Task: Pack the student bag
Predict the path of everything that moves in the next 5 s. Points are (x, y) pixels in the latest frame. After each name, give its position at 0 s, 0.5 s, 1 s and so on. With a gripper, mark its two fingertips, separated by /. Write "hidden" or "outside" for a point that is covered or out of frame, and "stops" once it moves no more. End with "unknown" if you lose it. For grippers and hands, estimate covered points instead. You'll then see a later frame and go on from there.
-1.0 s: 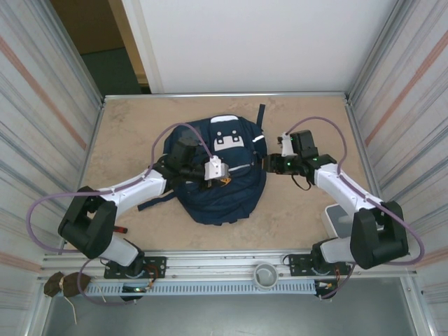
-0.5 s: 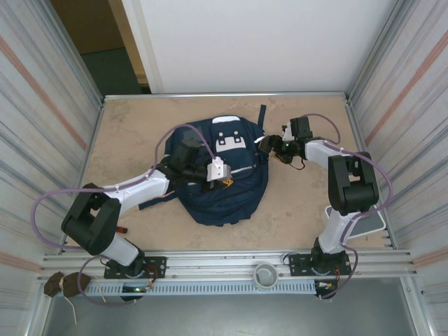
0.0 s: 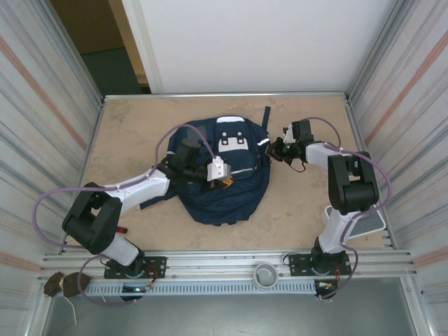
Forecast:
navy blue backpack: (221, 168) (226, 161) (229, 157) stops
robot's left gripper: (232, 180)/(232, 182) (228, 165)/(230, 173) (220, 152)/(226, 169) (183, 142)/(201, 157) (139, 147)/(166, 151) (125, 159)/(151, 154) (114, 160)/(141, 156) (129, 163)/(154, 164) (136, 158)/(160, 160) stops
robot's right gripper: (267, 152)/(267, 152) (274, 150)/(274, 150) (279, 139)/(287, 143) (290, 118)/(309, 120) (288, 120)/(315, 122) (283, 145)/(309, 146) (305, 147)/(332, 153) (310, 163)/(336, 169) (298, 160)/(323, 163) (298, 157)/(322, 159) (300, 156)/(323, 158)

